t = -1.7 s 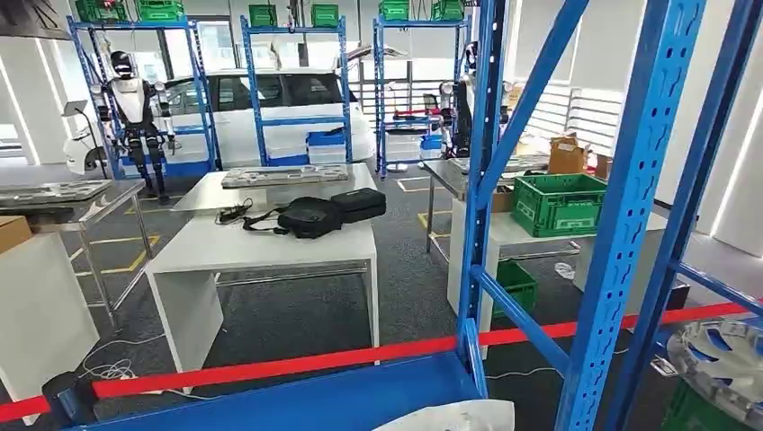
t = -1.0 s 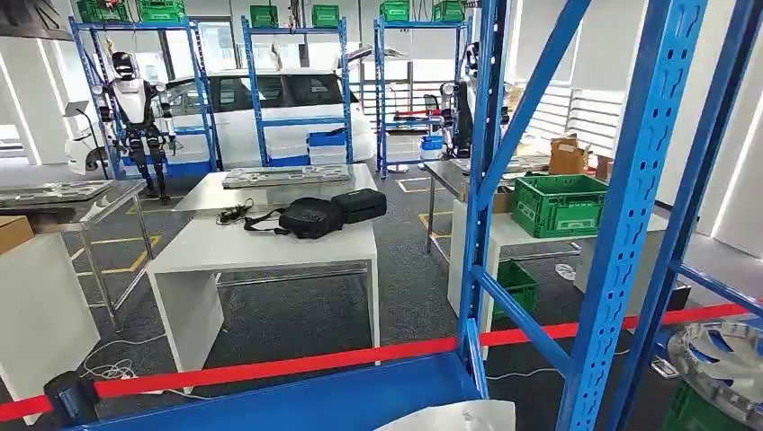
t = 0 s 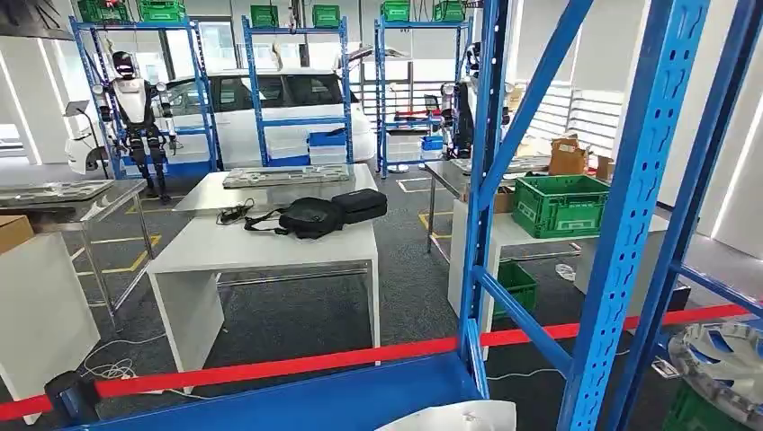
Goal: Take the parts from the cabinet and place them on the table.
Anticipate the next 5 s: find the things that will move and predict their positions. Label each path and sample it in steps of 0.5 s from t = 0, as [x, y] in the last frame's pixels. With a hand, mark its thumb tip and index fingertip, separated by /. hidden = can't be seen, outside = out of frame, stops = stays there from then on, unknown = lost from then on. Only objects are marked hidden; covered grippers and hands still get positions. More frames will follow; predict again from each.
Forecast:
white plastic mirror cover: [446, 426] [446, 426] [443, 426] [437, 424] [439, 423] [442, 413] [437, 402] [428, 400] [420, 402] [415, 409] [411, 416]
human hand on the left: outside outside outside outside outside outside [380, 419]/[396, 414] [405, 413]/[417, 407] [415, 413]/[428, 407] [404, 422]/[424, 418] [394, 429]/[420, 428]

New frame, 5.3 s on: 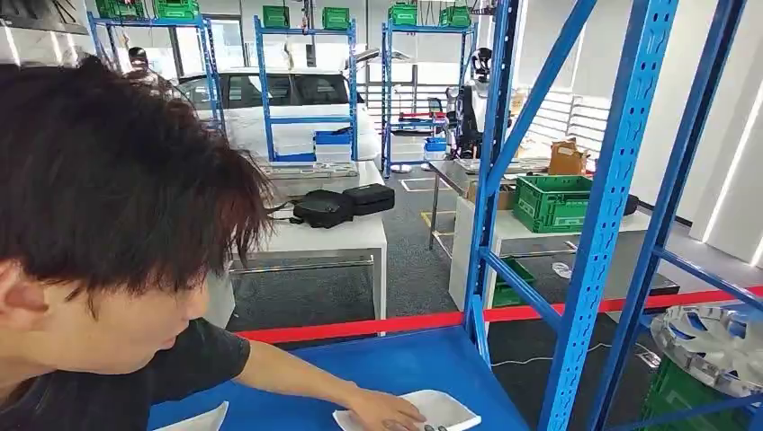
white plastic mirror cover: [409, 416] [395, 423] [392, 423] [392, 423] [392, 423] [392, 423] [395, 423] [398, 423] [393, 426] [412, 428] [426, 429]
human hand on the left: [392, 429]/[418, 429] [372, 429]/[402, 429] [368, 429]/[402, 429] [386, 421]/[404, 418] [324, 418]/[343, 417] [178, 428]/[202, 427] outside outside outside outside outside

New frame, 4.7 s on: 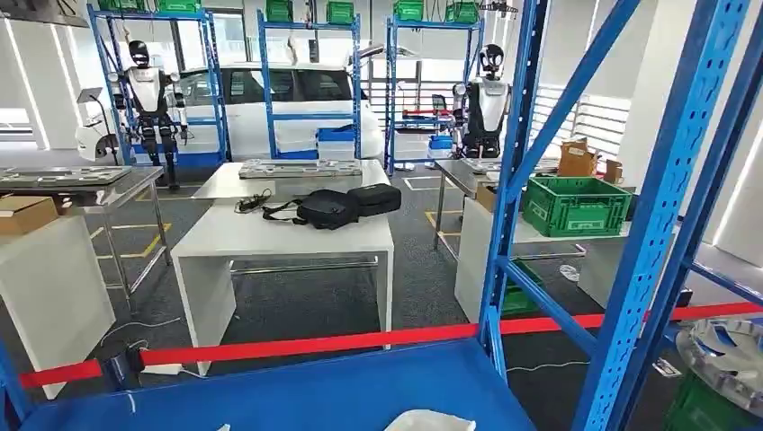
right robot hand: outside outside [412, 429]/[427, 408] [412, 429]/[427, 408] [412, 429]/[427, 412] outside outside outside [411, 429]/[424, 416] [420, 429]/[429, 391] [423, 429]/[430, 385]
human hand on the left: outside outside outside outside outside outside outside outside [360, 417]/[367, 407] [336, 429]/[352, 429] outside

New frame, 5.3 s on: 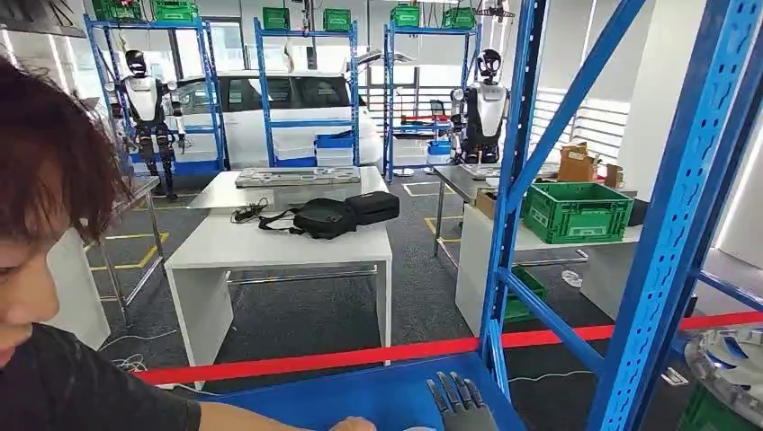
right robot hand: [423, 427]/[430, 381] [416, 429]/[429, 402] [413, 429]/[427, 418] [412, 429]/[427, 422] [412, 429]/[427, 421] [412, 429]/[427, 421] [412, 429]/[427, 421] [413, 429]/[428, 421] outside outside outside
human hand on the left: [359, 429]/[376, 429] [367, 429]/[382, 429] [373, 429]/[389, 429] [377, 429]/[392, 428] [380, 429]/[395, 427] [386, 429]/[395, 420] [285, 416]/[298, 426] outside outside outside outside

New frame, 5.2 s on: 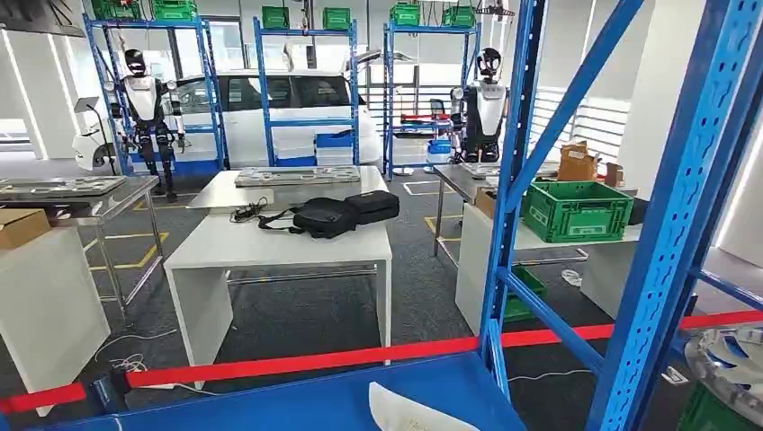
white plastic mirror cover: [422, 421] [452, 370] [486, 260] [437, 274] [374, 292] [327, 322] [307, 341] [303, 346] [303, 349] [304, 352] [298, 358]
right robot hand: outside [465, 410]/[461, 398] [500, 299]/[496, 287] [456, 314]/[449, 303] [399, 329]/[391, 319] [358, 356]/[348, 346] [340, 373]/[330, 365] [337, 378]/[326, 370] [338, 382]/[327, 374] [339, 386]/[328, 377] [335, 390]/[323, 381]

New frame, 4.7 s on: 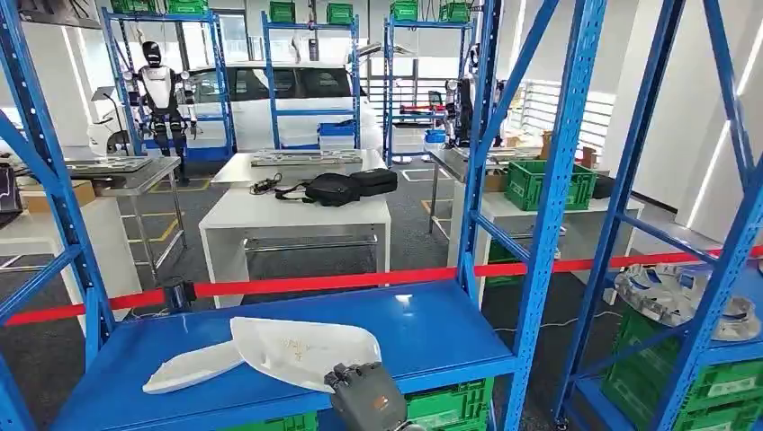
white plastic mirror cover: [304, 354] [294, 361] [293, 371] [287, 371] [290, 380] [292, 389] [295, 397] [296, 400] stops
right robot hand: [340, 387]/[328, 379] [331, 392]/[320, 382] [330, 401]/[320, 393] [327, 404]/[315, 395] [329, 412]/[317, 404] [331, 420]/[319, 412] [333, 426]/[321, 419] stops

